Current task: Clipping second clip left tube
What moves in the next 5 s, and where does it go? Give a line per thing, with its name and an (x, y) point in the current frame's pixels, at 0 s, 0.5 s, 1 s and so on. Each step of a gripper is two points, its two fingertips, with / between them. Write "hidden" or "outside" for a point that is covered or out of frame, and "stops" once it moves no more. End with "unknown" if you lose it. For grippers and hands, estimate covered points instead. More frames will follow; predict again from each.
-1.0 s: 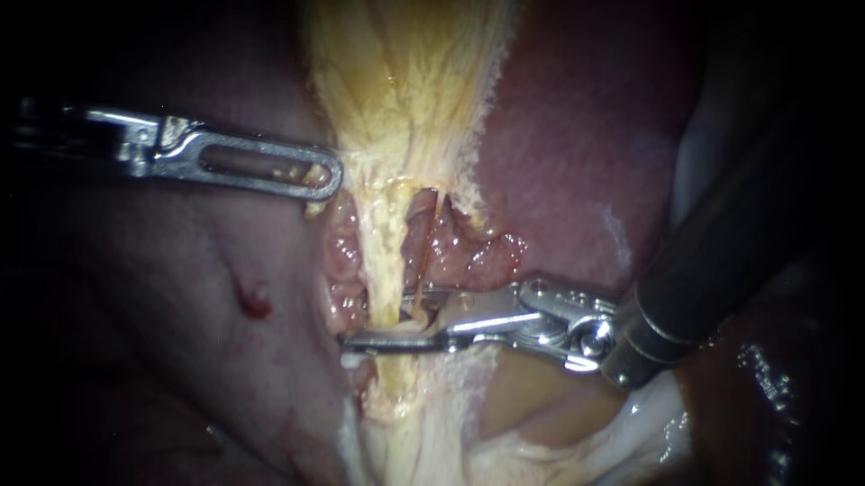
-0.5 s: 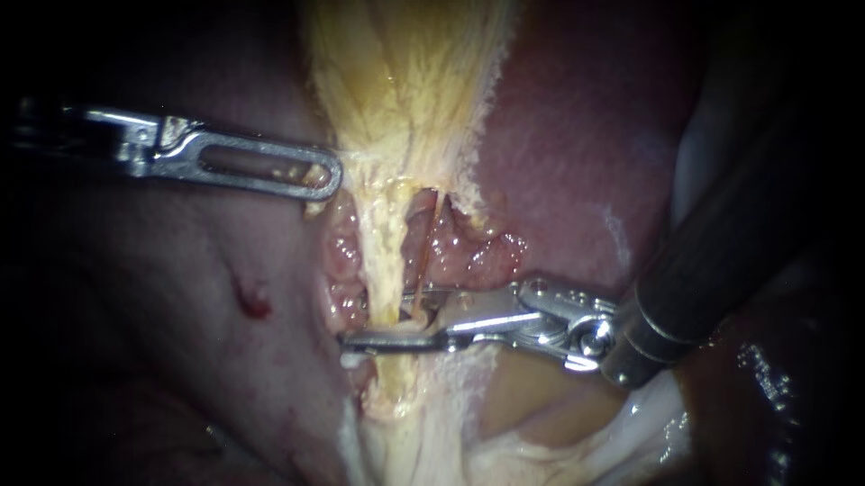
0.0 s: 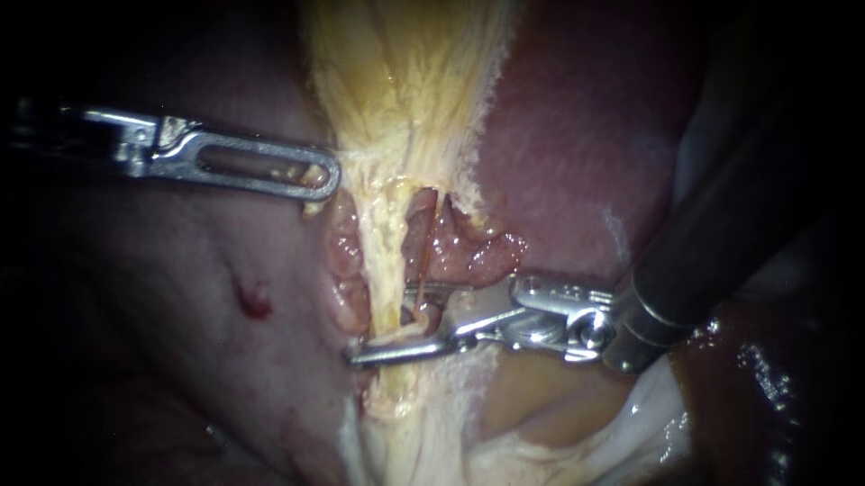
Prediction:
white surgical clip: (400, 320) (426, 313) (456, 313) (485, 313) (474, 317) (435, 324) (401, 333) (373, 346) (366, 375) (357, 396) (360, 390)
white surgical clip: (385, 352) (388, 348) (388, 348) (388, 347) (387, 347) (385, 347) (380, 349) (370, 355) (364, 373) (355, 394) (359, 387)
pale yellow duct: (388, 297) (391, 297) (389, 297) (388, 297) (387, 297) (385, 296) (381, 297) (373, 300) (366, 311) (359, 321) (363, 317)
right gripper: (373, 292)/(350, 358) (389, 286)/(383, 354) (417, 287)/(414, 356) (444, 287)/(446, 358) (434, 291)/(434, 363) (398, 296)/(394, 369) (362, 304)/(358, 376) (327, 316)/(326, 386) (316, 347)/(326, 424) (305, 369)/(322, 446) (307, 363)/(324, 438)

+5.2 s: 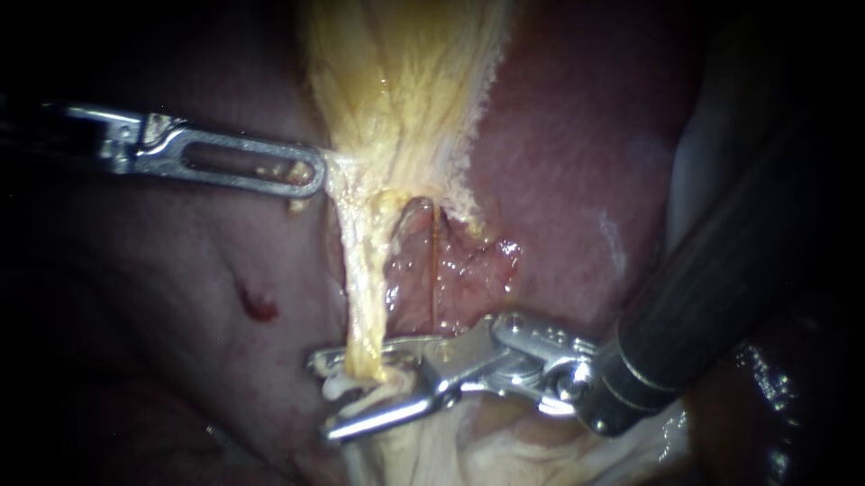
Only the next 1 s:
right gripper: (308, 360)/(324, 435) (307, 377)/(314, 398) (311, 380)/(316, 396)

